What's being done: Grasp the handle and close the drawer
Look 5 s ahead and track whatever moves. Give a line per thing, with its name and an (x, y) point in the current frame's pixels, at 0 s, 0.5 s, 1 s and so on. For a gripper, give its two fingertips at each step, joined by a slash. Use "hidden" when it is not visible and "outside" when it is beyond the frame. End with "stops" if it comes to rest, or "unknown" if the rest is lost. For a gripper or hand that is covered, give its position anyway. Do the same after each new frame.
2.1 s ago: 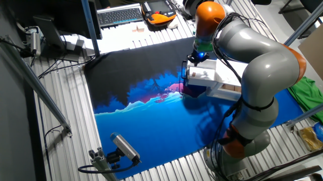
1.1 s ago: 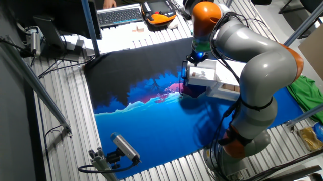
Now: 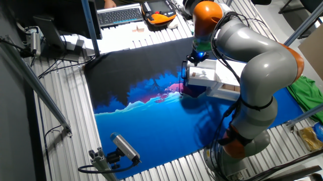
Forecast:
gripper: (195, 65)/(195, 65) (195, 65)/(195, 65) (194, 65)/(194, 65) (194, 65)/(194, 65) (191, 64)/(191, 64) (185, 64)/(185, 64) (182, 64)/(182, 64) (180, 63)/(180, 63) stops

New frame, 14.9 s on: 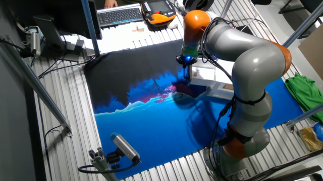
white drawer with black handle: (203, 73) (204, 73) (205, 73) (205, 73) (205, 73) (205, 73) (205, 73) (206, 73) (207, 74) (209, 74) (211, 74)
small wooden block: (195, 74) (196, 74) (196, 74) (196, 74) (196, 74) (197, 74) (197, 75) (198, 75) (199, 75) (200, 76) (202, 76)
gripper: (183, 66)/(184, 66) (184, 66)/(185, 66) (184, 66)/(185, 66) (184, 66)/(185, 66) (184, 66)/(185, 66) (185, 67)/(185, 67) (185, 67)/(186, 67) (186, 67)/(186, 67) (187, 67)/(188, 68) (188, 68)/(189, 68) (190, 69)/(191, 69)

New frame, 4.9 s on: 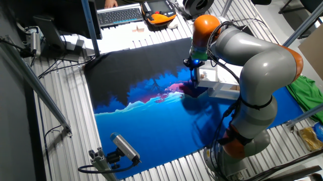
white drawer with black handle: (210, 74) (211, 75) (212, 75) (213, 75) (215, 75) stops

